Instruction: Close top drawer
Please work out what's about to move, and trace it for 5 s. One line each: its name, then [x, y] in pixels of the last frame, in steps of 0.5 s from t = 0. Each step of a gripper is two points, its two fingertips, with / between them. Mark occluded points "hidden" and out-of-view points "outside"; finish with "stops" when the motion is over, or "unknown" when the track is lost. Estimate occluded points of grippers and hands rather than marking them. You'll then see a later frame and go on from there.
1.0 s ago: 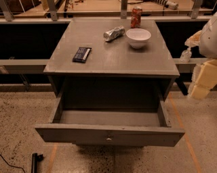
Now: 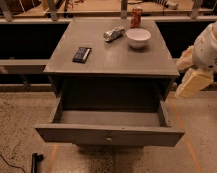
gray top drawer: [110, 112] [110, 112] [110, 112] [110, 112] [110, 112] [110, 112] [110, 112] [110, 112] [110, 112] [110, 107] [111, 101]
robot gripper with yellow fingers: [177, 67]/[176, 96] [164, 97]/[163, 106] [157, 111]/[156, 115] [151, 118]/[150, 122] [147, 124]/[146, 129] [143, 130]/[142, 135] [138, 136]/[137, 140] [134, 138]/[133, 143] [131, 135]/[130, 139] [130, 127]/[129, 131] [128, 117]/[127, 122]

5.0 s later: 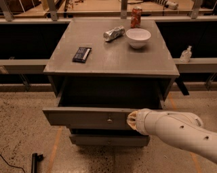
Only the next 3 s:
gray top drawer: [111, 101] [111, 96] [111, 92] [111, 90] stops
robot gripper with yellow fingers: [128, 117]/[127, 122] [128, 109]/[127, 113] [126, 104]/[126, 107] [125, 101]/[124, 105] [124, 102]/[123, 106] [127, 105]/[127, 109] [131, 104]/[130, 107]

